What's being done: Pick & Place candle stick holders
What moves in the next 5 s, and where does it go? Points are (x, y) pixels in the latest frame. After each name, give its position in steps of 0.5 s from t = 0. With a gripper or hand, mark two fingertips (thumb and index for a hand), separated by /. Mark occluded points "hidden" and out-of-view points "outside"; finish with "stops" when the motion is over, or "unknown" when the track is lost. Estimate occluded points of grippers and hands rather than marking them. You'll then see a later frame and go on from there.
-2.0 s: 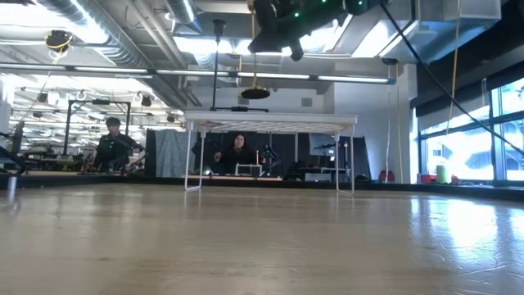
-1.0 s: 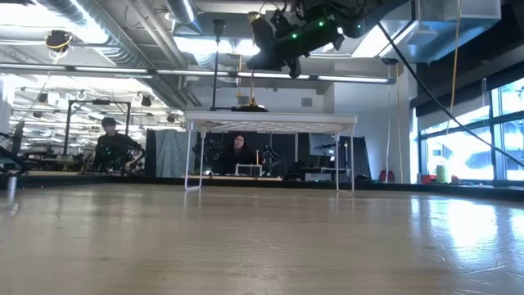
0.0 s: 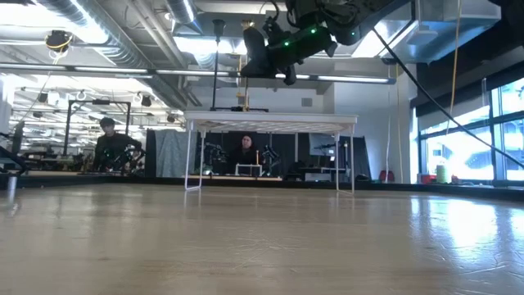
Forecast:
robot's right gripper: (242, 75)/(243, 75) (242, 75)/(243, 75) (242, 75)/(244, 77) (242, 77)/(245, 79) (236, 75)/(242, 79) (241, 81)/(249, 84) (242, 77)/(251, 81) (244, 78)/(253, 81) (245, 77)/(254, 80) (246, 77)/(253, 79) (246, 77)/(250, 78)

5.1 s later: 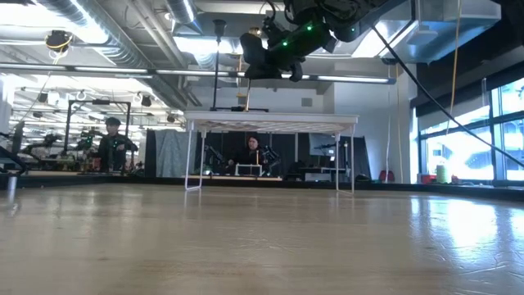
robot's right gripper: (246, 77)/(250, 78) (248, 77)/(252, 78) (248, 77)/(251, 78) (248, 77)/(251, 78) (246, 74)/(249, 75) (246, 74)/(249, 75) (242, 76)/(248, 78) (243, 76)/(255, 79) (242, 72)/(256, 76) (269, 25)/(280, 40) outside

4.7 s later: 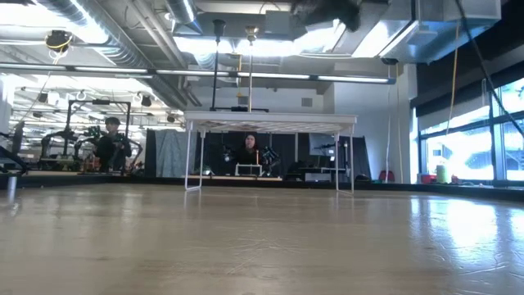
robot's right gripper: outside/(307, 20) outside outside outside outside outside outside outside outside outside outside

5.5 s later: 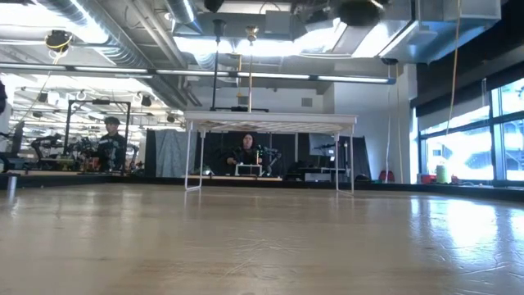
gold candlestick holder: (360, 3) (303, 10) (274, 13) (268, 16) (264, 18) (257, 24) (251, 40) (250, 48) (251, 53) stops
robot's left gripper: outside outside (275, 1)/outside (283, 2)/outside outside (265, 26)/(265, 25) (242, 29)/(242, 28) (242, 45)/(243, 45) (256, 51)/(257, 51) (255, 60)/(256, 60) (254, 64)/(255, 64)

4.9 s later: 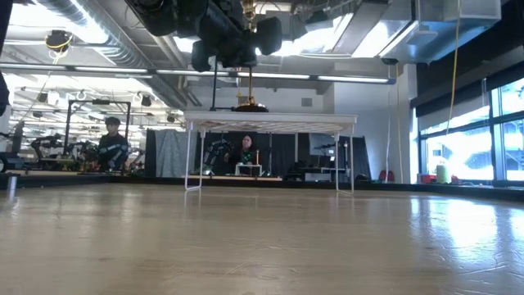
gold candlestick holder: (250, 57) (249, 60) (247, 63) (246, 64) (248, 64) (253, 63) (259, 61) (266, 61) (274, 62) stops
human hand: outside outside outside outside (486, 158)/(482, 163) (473, 166)/(468, 170) (464, 172)/(460, 177) outside outside outside outside
robot's left gripper: (254, 64)/(255, 63) (251, 69)/(252, 68) (250, 72)/(251, 72) (249, 74)/(249, 73) (252, 74)/(253, 73) (257, 72)/(258, 71) (263, 69)/(264, 69) (270, 66)/(270, 66) (281, 74)/(281, 73) stops

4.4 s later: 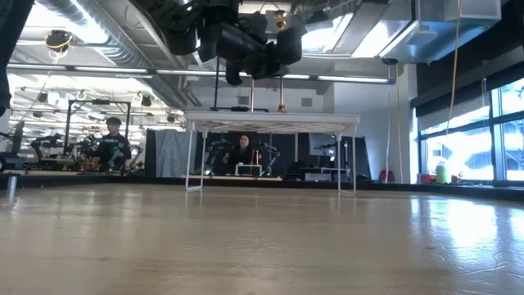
robot's left gripper: (286, 72)/(287, 71) (281, 72)/(282, 71) (277, 74)/(278, 74) (276, 75)/(277, 74) (276, 75)/(282, 74) (270, 67)/(280, 65) (265, 60)/(278, 57) (259, 51)/(274, 47) (257, 40)/(273, 35) (268, 29)/(284, 18) outside

